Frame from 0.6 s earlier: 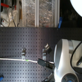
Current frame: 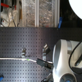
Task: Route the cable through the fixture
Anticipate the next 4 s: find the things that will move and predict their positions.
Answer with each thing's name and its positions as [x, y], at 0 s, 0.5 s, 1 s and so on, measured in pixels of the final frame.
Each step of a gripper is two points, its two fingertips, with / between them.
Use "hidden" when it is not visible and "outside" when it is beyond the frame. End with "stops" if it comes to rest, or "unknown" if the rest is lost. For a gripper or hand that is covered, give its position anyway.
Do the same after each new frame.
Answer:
white cable with green marker: [37, 62] [37, 61] [37, 61] [37, 63] [37, 67] [37, 68] [37, 69] stops
robot's right gripper: [55, 62]/[55, 61] [54, 61]/[54, 61] [54, 60]/[54, 60] [51, 59]/[52, 59] [48, 59]/[48, 59] [43, 59]/[43, 58] [42, 57]/[42, 56] [41, 56]/[41, 55] [40, 56]/[40, 55]

